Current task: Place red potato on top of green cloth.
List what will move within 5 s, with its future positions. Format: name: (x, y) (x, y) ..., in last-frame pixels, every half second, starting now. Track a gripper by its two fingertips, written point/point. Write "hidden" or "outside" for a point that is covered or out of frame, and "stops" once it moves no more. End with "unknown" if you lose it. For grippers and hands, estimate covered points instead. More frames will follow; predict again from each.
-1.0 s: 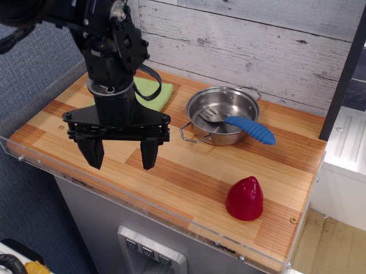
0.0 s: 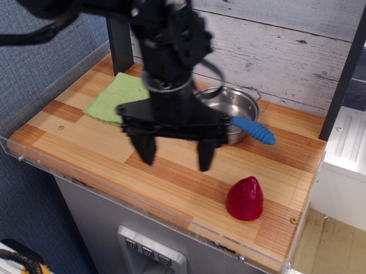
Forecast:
red cone-shaped toy potato: (245, 200) (245, 200) (245, 200) (245, 200) (245, 200) (240, 195) (232, 187) (188, 139) (149, 98) (133, 91) (123, 88)
black robot gripper: (149, 163)/(204, 170) (196, 163)/(250, 175) (213, 171)/(265, 186) (221, 190)/(271, 207) (222, 199)/(271, 216) (219, 195)/(261, 208) (209, 187)/(254, 199) (166, 143)/(209, 148) (128, 105)/(168, 104) (115, 99)/(151, 97) (106, 96)/(140, 93)

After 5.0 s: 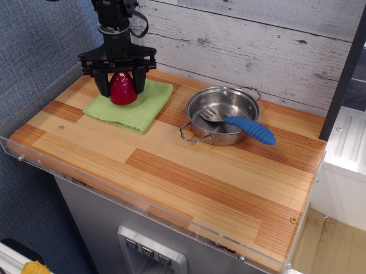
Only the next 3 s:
black robot gripper: (106, 96)/(140, 93) (104, 99)/(137, 96) (94, 94)/(132, 88) (92, 80)/(133, 74) (120, 70)/(166, 66) (175, 82)/(222, 82) (178, 99)/(230, 102)

